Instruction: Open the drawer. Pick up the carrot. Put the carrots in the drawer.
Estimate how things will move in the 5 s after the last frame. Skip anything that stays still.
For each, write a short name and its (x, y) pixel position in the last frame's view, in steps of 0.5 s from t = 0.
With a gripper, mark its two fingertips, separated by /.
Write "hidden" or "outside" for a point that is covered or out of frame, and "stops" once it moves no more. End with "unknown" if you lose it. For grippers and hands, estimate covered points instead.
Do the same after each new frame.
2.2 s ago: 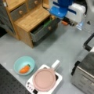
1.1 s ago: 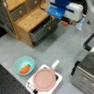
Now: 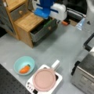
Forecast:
gray drawer with wooden knob: (42, 25) (42, 25) (42, 25) (42, 25) (42, 25) (42, 25) (42, 25) (43, 26) (44, 27) (46, 28) (47, 29)
gripper: (45, 18)/(56, 23) (42, 21)/(52, 25) (39, 23)/(49, 28) (40, 26)/(50, 30) (42, 28)/(52, 32) (43, 29)/(52, 33) (44, 30)/(53, 34) (45, 31)/(54, 35) (46, 32)/(56, 37) (48, 33)/(58, 38) (50, 35)/(60, 40)

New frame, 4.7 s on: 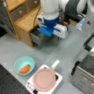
gray drawer with wooden knob: (46, 28) (48, 29) (49, 30) stops
gripper: (49, 34)/(59, 39) (51, 36)/(61, 41) (53, 37)/(63, 42) (54, 37)/(64, 43) (54, 37)/(63, 42) (50, 34)/(59, 39) (51, 31)/(60, 36) (52, 29)/(62, 35) (51, 31)/(62, 37) (45, 40)/(56, 46) (41, 41)/(51, 48)

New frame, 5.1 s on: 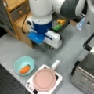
gripper: (40, 41)/(51, 48) (35, 43)/(45, 50) (28, 46)/(38, 53) (24, 49)/(33, 57) (20, 52)/(29, 59) (19, 56)/(28, 63) (19, 59)/(28, 66) (19, 61)/(28, 68) (20, 62)/(29, 69) (21, 64)/(29, 71) (21, 65)/(30, 71)

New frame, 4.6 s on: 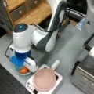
orange toy carrot: (25, 69) (25, 70) (25, 68) (25, 64) (25, 59) (26, 53) (32, 47) (38, 42) (42, 37) (47, 32) (48, 28)
gripper: (21, 64)/(29, 71) (22, 66)/(30, 72) (25, 68)/(28, 71) (25, 68)/(29, 71) (25, 61)/(29, 64) (26, 50)/(30, 53) (31, 44)/(36, 46) (41, 40)/(47, 41) (45, 40)/(51, 40) (46, 29)/(52, 28) (44, 26)/(50, 24)

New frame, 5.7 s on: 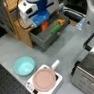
orange toy carrot: (45, 25) (45, 24) (47, 25) (47, 28) (46, 30) (45, 33) (45, 35) (45, 37) (49, 33) (49, 34) (50, 34)
gripper: (41, 23)/(46, 20) (41, 23)/(46, 20) (44, 24)/(48, 21) (44, 26)/(48, 23) (43, 29)/(47, 26) (42, 32)/(45, 29) (42, 33)/(45, 30) (42, 34)/(46, 31) (40, 35)/(48, 29) (42, 30)/(52, 24) (48, 20)/(60, 15)

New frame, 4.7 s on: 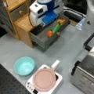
gripper: (44, 26)/(55, 20) (51, 18)/(64, 13) (60, 21)/(74, 18) (65, 24)/(78, 24) (63, 25)/(77, 26) (64, 30)/(77, 31) (63, 32)/(76, 34) (61, 34)/(73, 37) (59, 37)/(71, 40) (57, 37)/(69, 41) (57, 37)/(68, 41)

